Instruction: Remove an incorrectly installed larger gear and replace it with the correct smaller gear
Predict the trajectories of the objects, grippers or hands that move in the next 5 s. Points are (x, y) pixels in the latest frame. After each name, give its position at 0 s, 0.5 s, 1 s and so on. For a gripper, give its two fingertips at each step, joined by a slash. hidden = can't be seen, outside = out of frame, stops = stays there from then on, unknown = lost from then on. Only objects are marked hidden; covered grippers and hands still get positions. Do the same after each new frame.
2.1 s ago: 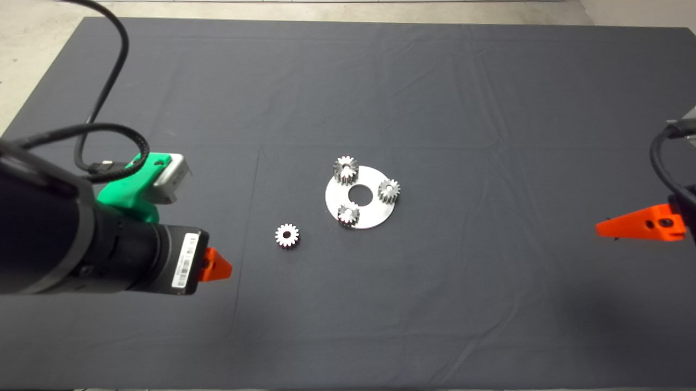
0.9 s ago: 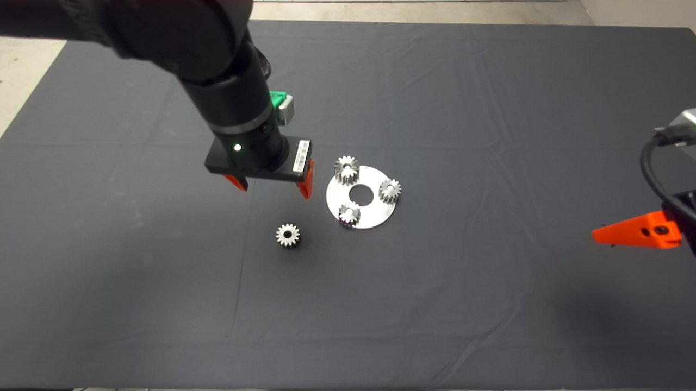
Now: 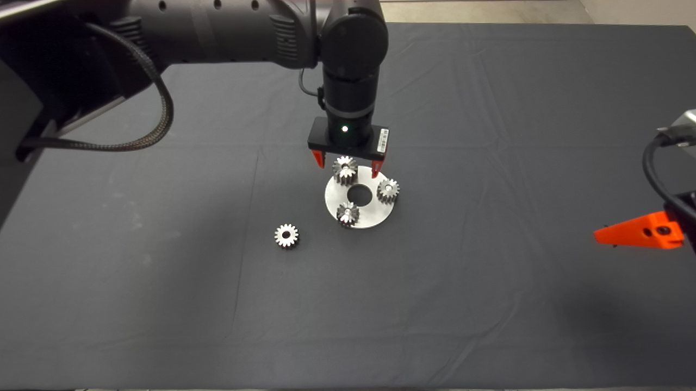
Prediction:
robot's left gripper: (328, 167)/(370, 172) (323, 184)/(361, 188) (314, 176)/(349, 180) (324, 172)/(358, 175) (326, 172)/(359, 174) (327, 169)/(362, 170) (326, 169)/(364, 170) (326, 168)/(362, 169) (329, 168)/(359, 169) (334, 168)/(358, 169) (337, 169)/(357, 169)

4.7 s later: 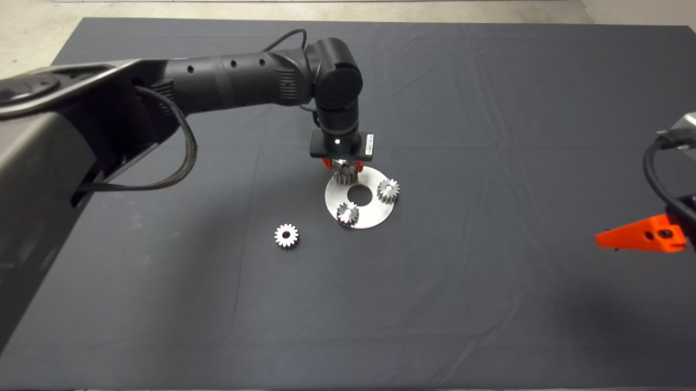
large silver gear: (345, 169) (341, 168) (338, 167) (326, 170) (296, 183) (267, 196) (252, 200) (261, 200) stops
robot's left gripper: (336, 168)/(358, 169) (338, 169)/(357, 169) (334, 171)/(351, 172) (335, 150)/(353, 153) (293, 147)/(312, 148) (234, 182)/(253, 181) (245, 197)/(262, 195) (253, 197)/(273, 195) (253, 191)/(280, 190) (249, 199)/(284, 199) (250, 232)/(291, 228)
robot's right gripper: (607, 238)/(682, 224) (607, 238)/(682, 224) (607, 238)/(682, 224) (605, 235)/(680, 222) (591, 225)/(666, 210) (588, 219)/(662, 206) (585, 217)/(659, 204) stops

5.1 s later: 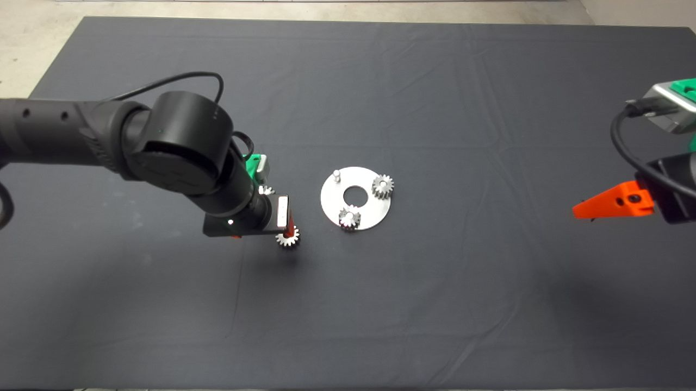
robot's left gripper: (247, 236)/(289, 232) (249, 221)/(289, 214) (255, 223)/(293, 217) (258, 230)/(295, 223) (269, 221)/(304, 216) (263, 222)/(299, 217) (266, 230)/(302, 224) (270, 242)/(306, 236) (269, 241)/(304, 234) (270, 239)/(301, 233) (274, 238)/(297, 234)
robot's right gripper: (584, 211)/(657, 197) (584, 207)/(656, 192) (582, 192)/(654, 177) (578, 182)/(649, 168) (578, 171)/(648, 158) (577, 168)/(648, 155) (575, 163)/(646, 150) (575, 156)/(645, 144) (576, 153)/(645, 140) stops

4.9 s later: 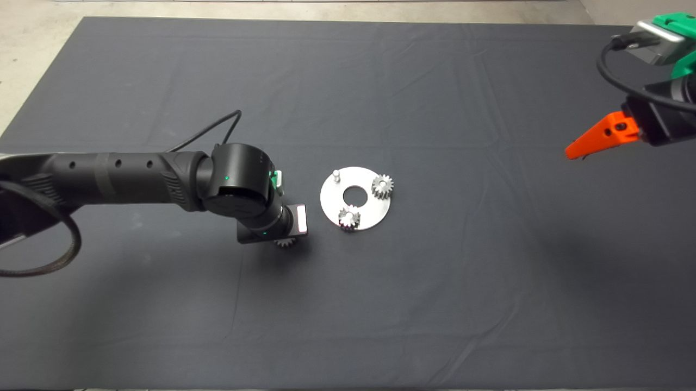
small silver gear: (285, 236) (283, 236) (285, 222) (288, 207) (298, 191) (314, 174) (320, 167) (325, 161) (327, 165) (329, 170) (339, 171)
robot's left gripper: (274, 238)/(298, 234) (276, 238)/(295, 235) (275, 238)/(292, 235) (280, 213)/(298, 213) (320, 189)/(336, 189) (312, 175)/(328, 175) (319, 160)/(334, 159) (323, 159)/(337, 159) (325, 166)/(337, 165) (326, 169)/(338, 168) (339, 171)/(352, 170)
robot's right gripper: (576, 151)/(645, 138) (576, 150)/(645, 137) (573, 152)/(642, 138) (574, 167)/(643, 151) (577, 185)/(645, 168) stops

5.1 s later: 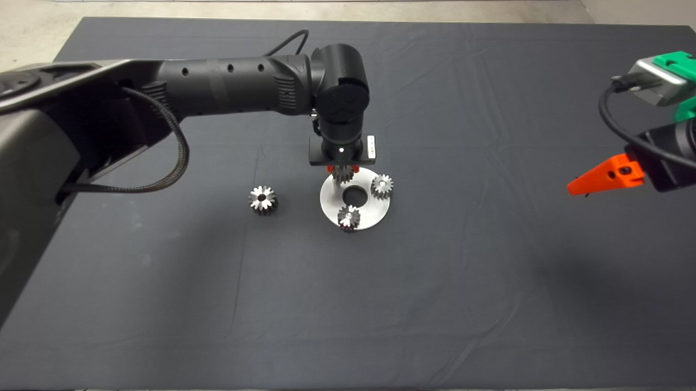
robot's left gripper: (339, 170)/(351, 169) (329, 164)/(341, 163) (329, 164)/(341, 164) (334, 172)/(346, 171) (335, 172)/(345, 172) (334, 173)/(344, 172) (334, 173)/(343, 173) (333, 173)/(343, 173) (332, 173)/(344, 172) (329, 180)/(346, 180) (325, 183)/(348, 183)

